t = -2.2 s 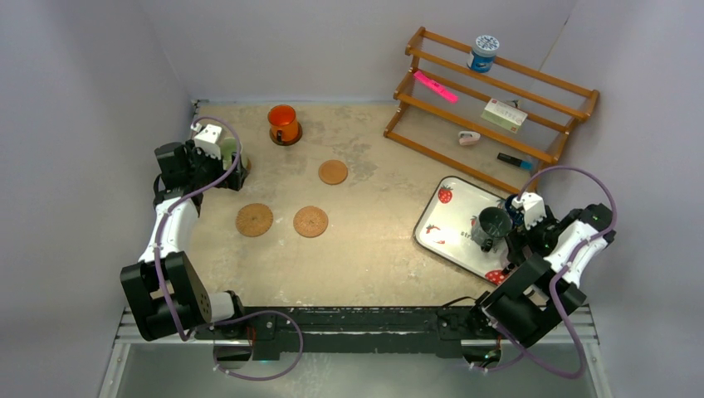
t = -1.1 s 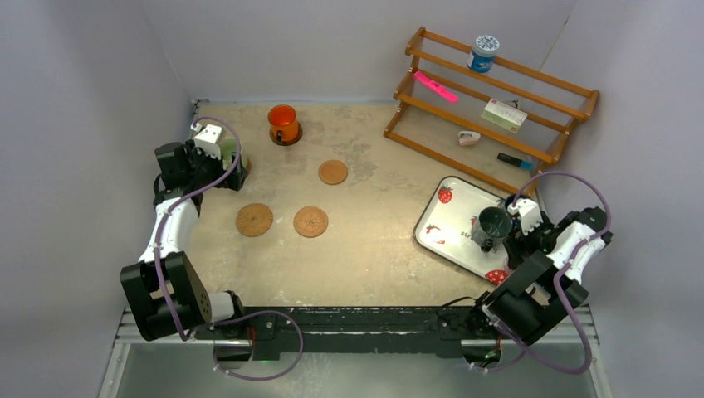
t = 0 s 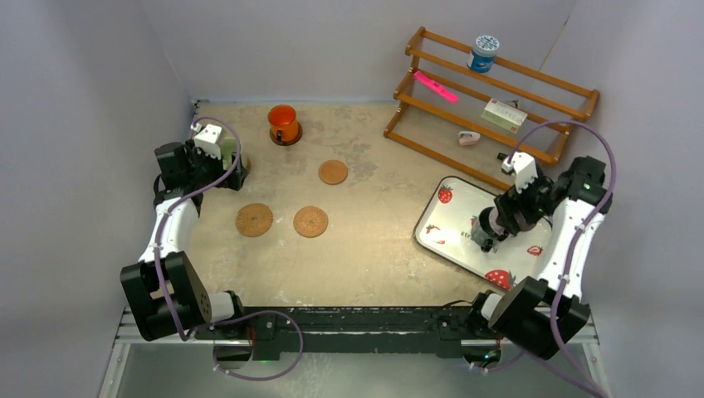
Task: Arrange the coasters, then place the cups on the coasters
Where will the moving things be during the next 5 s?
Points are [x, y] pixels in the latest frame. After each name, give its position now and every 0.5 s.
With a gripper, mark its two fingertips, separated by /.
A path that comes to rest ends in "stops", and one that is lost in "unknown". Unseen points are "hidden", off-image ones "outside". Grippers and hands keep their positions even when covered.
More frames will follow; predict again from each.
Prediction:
purple mug: [503, 223] [452, 188] [411, 181] [390, 185] [388, 185] [387, 184] [386, 183] [384, 186] [387, 186] [387, 191] [386, 197]
robot's right gripper: [497, 219]/[521, 198] [442, 187]/[460, 165] [391, 183]/[403, 159] [379, 191]/[390, 168] [377, 190]/[392, 168] [374, 186]/[390, 162] [373, 189]/[389, 166] [369, 192]/[386, 171] [373, 187]/[392, 164] [369, 197]/[387, 174] [365, 198]/[384, 175]

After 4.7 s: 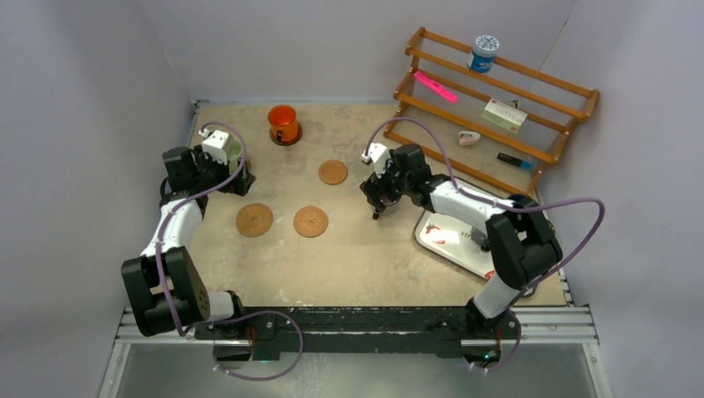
purple mug: [386, 196] [385, 198] [385, 198] [385, 198] [385, 198] hidden hidden hidden hidden [396, 189] [387, 181]
robot's right gripper: [368, 200]/[386, 177] [365, 197]/[384, 174] [370, 180]/[394, 159] [371, 172]/[394, 149] [372, 187]/[393, 165] [371, 197]/[391, 172] [387, 199]/[408, 175] [400, 201]/[422, 178] [407, 205]/[425, 188] [407, 198]/[411, 194] [402, 191]/[405, 188]

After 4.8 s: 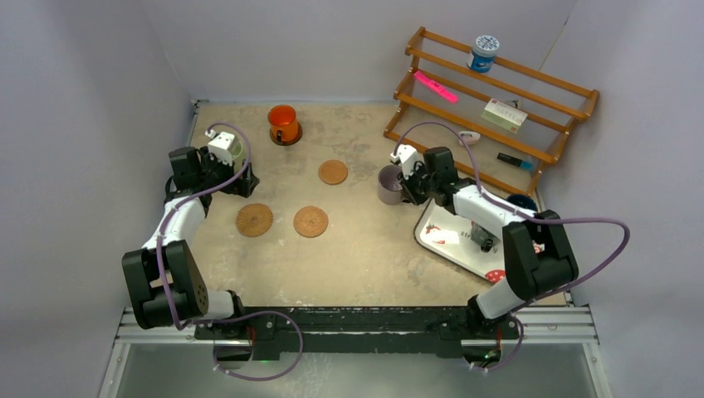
purple mug: [393, 186] [375, 171] [358, 156] [355, 140] [335, 138] [334, 148] [333, 154] [333, 161] stops
robot's left gripper: [231, 170]/[258, 179] [231, 170]/[258, 179] [217, 167]/[247, 179] [219, 170]/[248, 183] [221, 174]/[250, 188] stops
robot's right gripper: [404, 193]/[406, 191] [394, 164]/[397, 162] [370, 162]/[372, 159] [366, 148]/[368, 145] [347, 144]/[350, 142] [347, 154]/[349, 151] [345, 159]/[347, 157] stops

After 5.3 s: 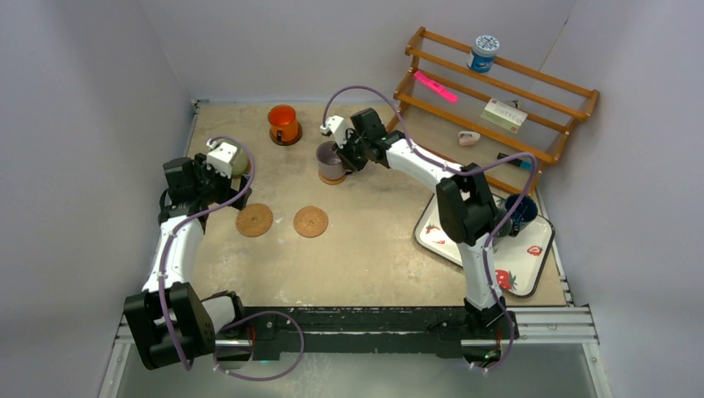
robot's left gripper: [221, 176]/[251, 190] [221, 176]/[251, 190] [221, 176]/[251, 190] [221, 176]/[251, 190] [221, 176]/[251, 190] [223, 177]/[252, 190] [218, 172]/[248, 187] [226, 187]/[255, 206] [233, 190]/[260, 213] stops
robot's right gripper: [344, 165]/[346, 162] [343, 166]/[345, 163] [345, 168]/[347, 165] [344, 170]/[348, 163] [342, 179]/[354, 155] [359, 170]/[375, 143] [407, 176]/[431, 151] [437, 197]/[468, 181] [453, 205]/[486, 193] [456, 216]/[488, 204] [452, 222]/[482, 210]

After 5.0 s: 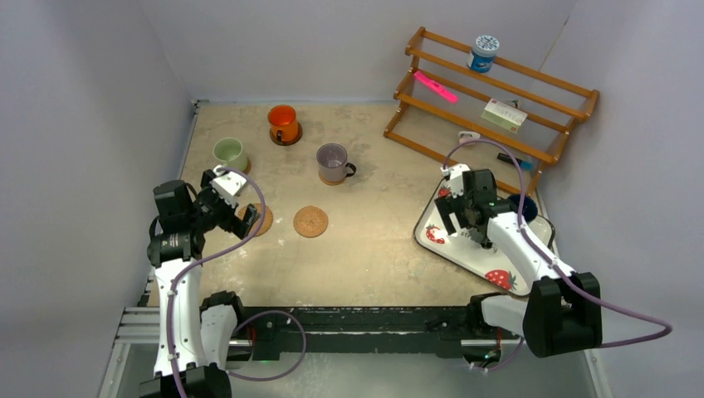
dark grey mug: [486, 227] [461, 209] [462, 207] [462, 207] [462, 207] [457, 207] [423, 195] [394, 199] [386, 202] stops
robot's right gripper: [450, 224]/[479, 211] [422, 212]/[447, 195] [446, 184]/[475, 166] [480, 215]/[503, 193] [471, 226]/[488, 205] [474, 226]/[477, 222] [459, 213]/[462, 210] [405, 213]/[407, 209] [402, 213]/[404, 210] [402, 218]/[404, 214] [396, 229]/[407, 212]

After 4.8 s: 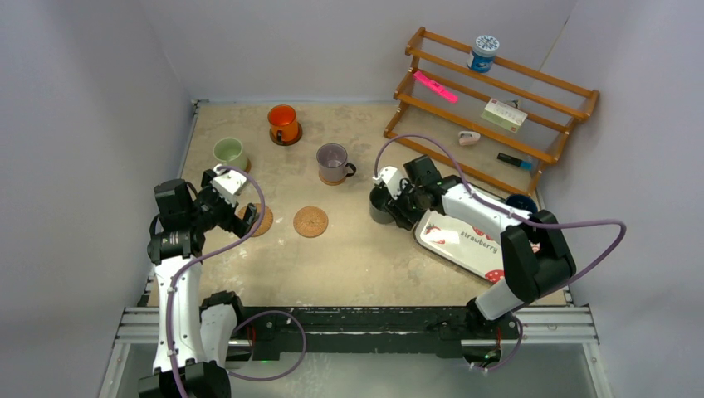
dark grey mug: [386, 204] [383, 209] [379, 210] [377, 210] [377, 210] [377, 210] [375, 207] [373, 204] stops
robot's left gripper: [233, 191]/[260, 213] [233, 191]/[260, 213] [232, 191]/[259, 213] [247, 190]/[270, 213] [327, 193]/[338, 224] [368, 203]/[376, 235] [373, 192]/[383, 224] [357, 183]/[370, 212] [349, 183]/[362, 212] [350, 189]/[359, 210] [354, 197]/[359, 210]
robot's right gripper: [398, 224]/[407, 210] [391, 243]/[399, 224] [374, 260]/[378, 233] [396, 217]/[413, 187] [429, 222]/[454, 199] stops

